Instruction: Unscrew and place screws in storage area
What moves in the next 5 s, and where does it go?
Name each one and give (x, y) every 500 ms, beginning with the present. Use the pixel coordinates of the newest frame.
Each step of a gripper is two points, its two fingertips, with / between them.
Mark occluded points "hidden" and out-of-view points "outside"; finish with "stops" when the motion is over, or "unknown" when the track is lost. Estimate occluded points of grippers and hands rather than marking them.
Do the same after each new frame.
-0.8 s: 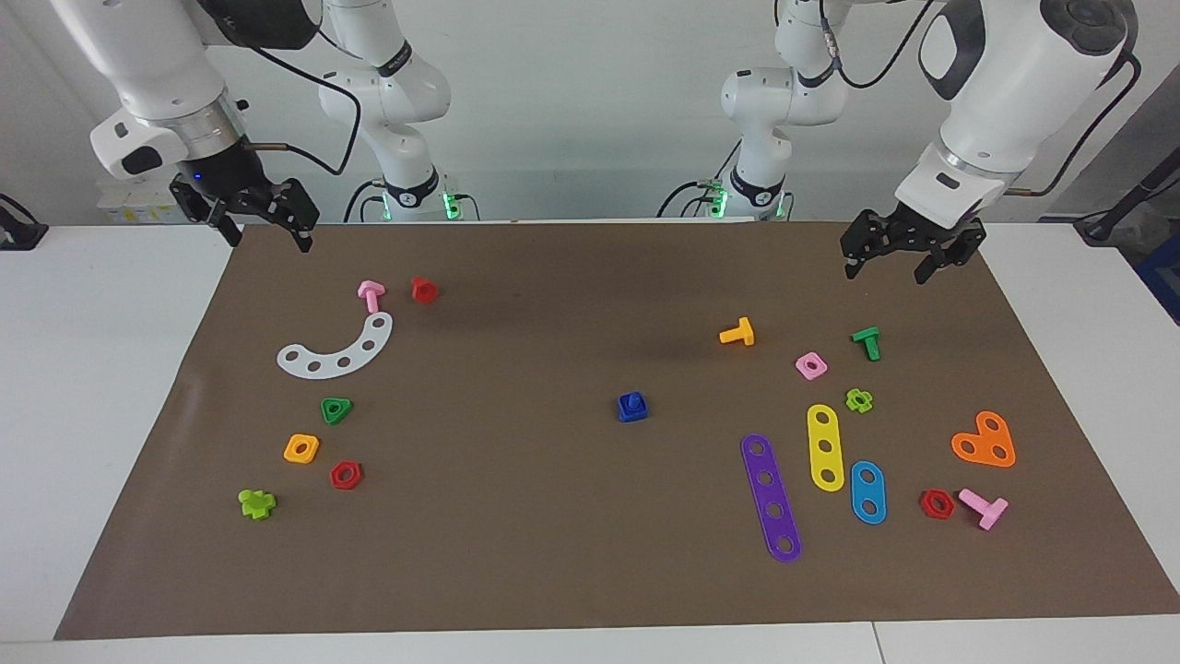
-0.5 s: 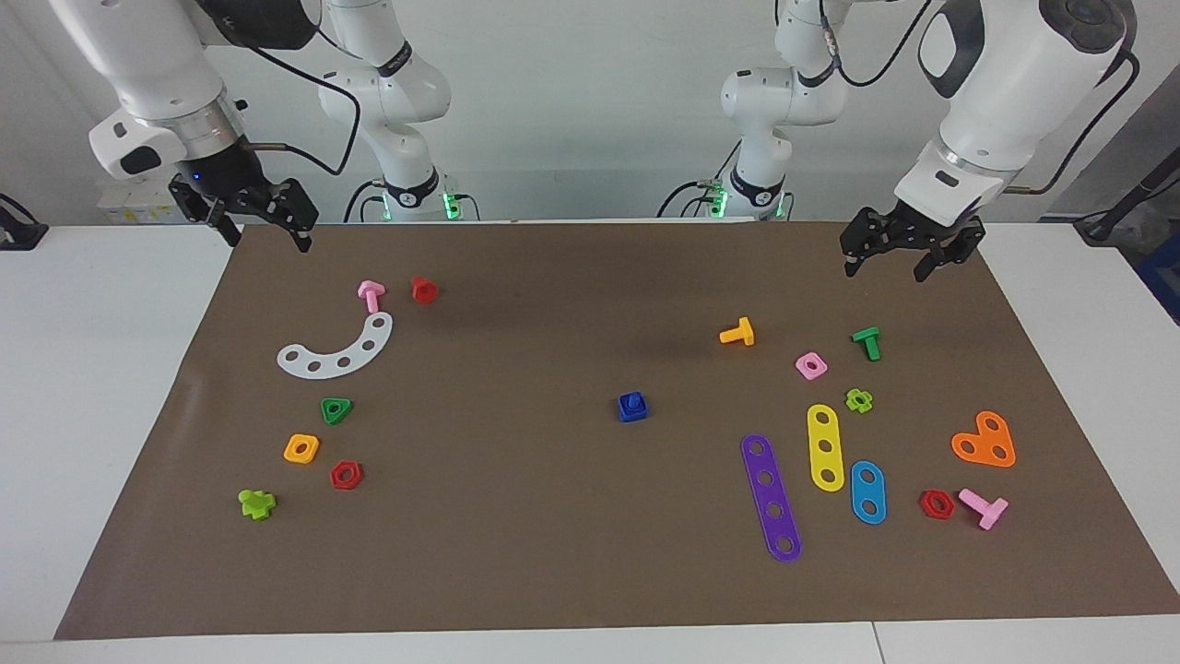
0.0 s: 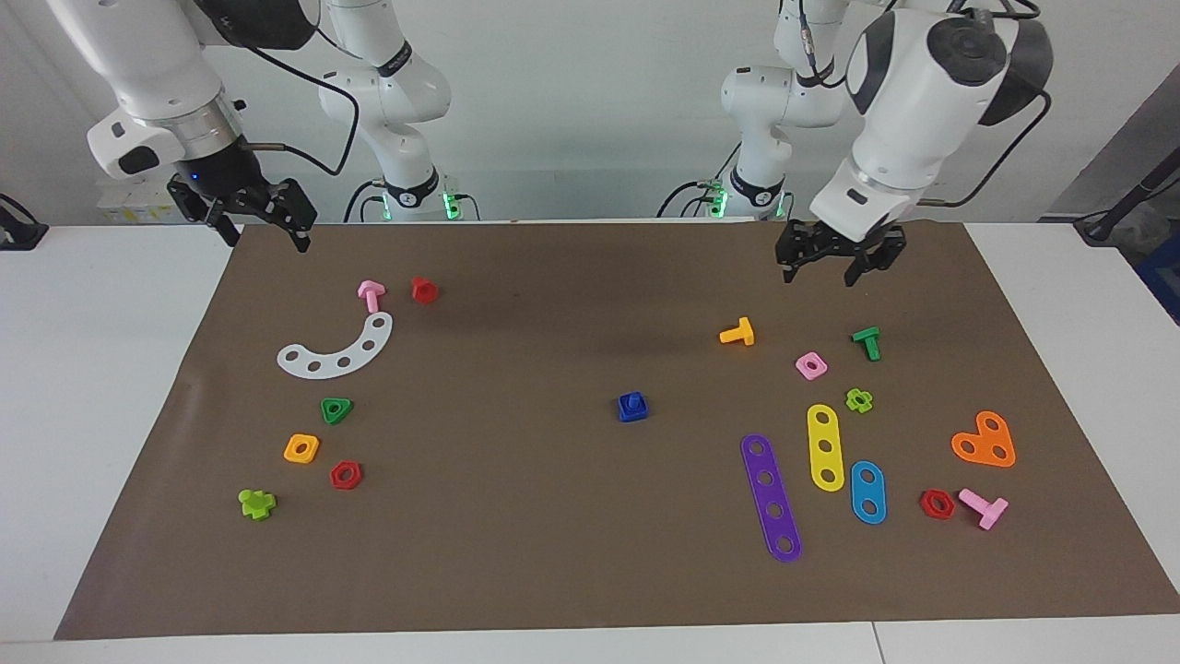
blue square nut: (632, 404) (632, 404) (632, 404) (632, 404) (634, 403) (636, 401) (654, 401) (697, 399) (732, 390) (736, 384) (739, 383)
robot's left gripper: (790, 277)/(848, 280) (665, 344)/(716, 340) (617, 395)/(663, 391) (610, 406)/(653, 403) (614, 409)/(650, 407) (620, 412)/(645, 411) (630, 403)/(655, 400) (696, 403)/(722, 402) (723, 386)/(748, 390) (724, 380)/(767, 388) (767, 378)/(822, 386)
robot's right gripper: (236, 241)/(301, 246) (234, 241)/(299, 246) (234, 240)/(299, 246) (234, 241)/(299, 246) (233, 241)/(298, 247) (233, 241)/(298, 247) (231, 241)/(295, 247) (237, 242)/(302, 247) (433, 312)/(497, 314) (577, 374)/(634, 375) (605, 418)/(654, 417)

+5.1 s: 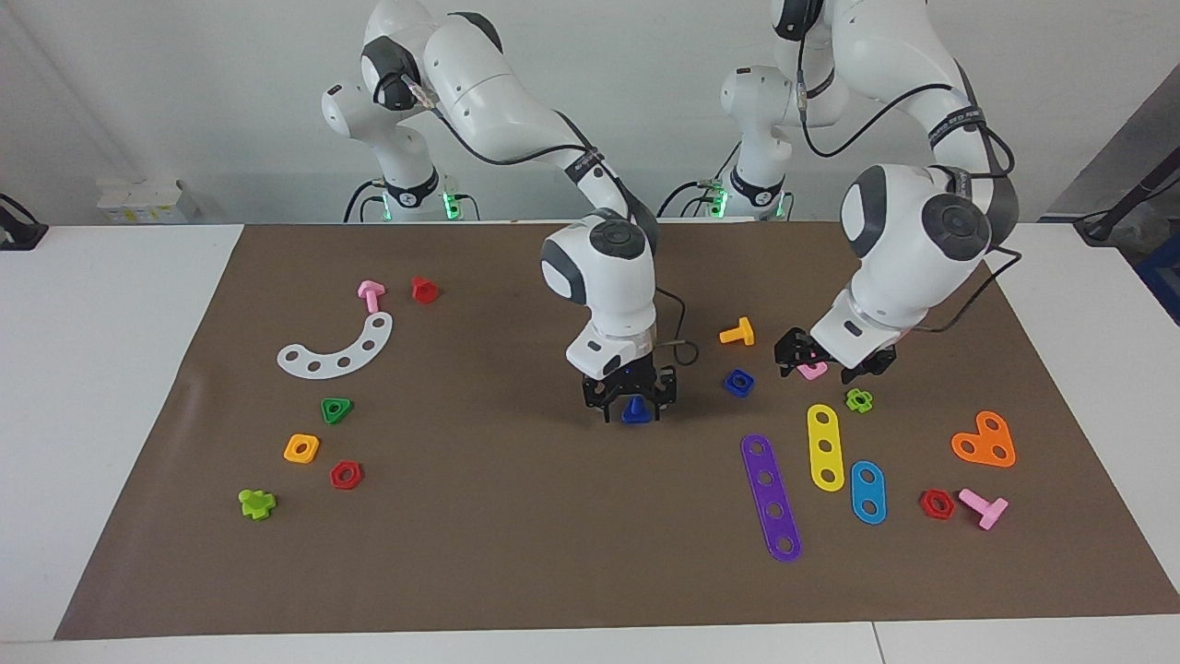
blue triangle-head screw: (636, 411) (636, 411) (629, 412) (503, 415) (401, 419) (372, 423) stops
robot's left gripper: (785, 372)/(842, 378) (835, 341)/(895, 340) (866, 277)/(930, 272) (862, 276)/(926, 272) (864, 274)/(928, 270) (871, 271)/(936, 267) stops
robot's right gripper: (609, 420)/(655, 418) (624, 413)/(660, 411) (635, 415)/(646, 414) (574, 424)/(587, 424) (365, 413)/(378, 412) (364, 422)/(375, 422) (365, 418)/(381, 418) (292, 371)/(351, 373) (226, 239)/(292, 244) (224, 222)/(290, 226) (227, 223)/(294, 227)

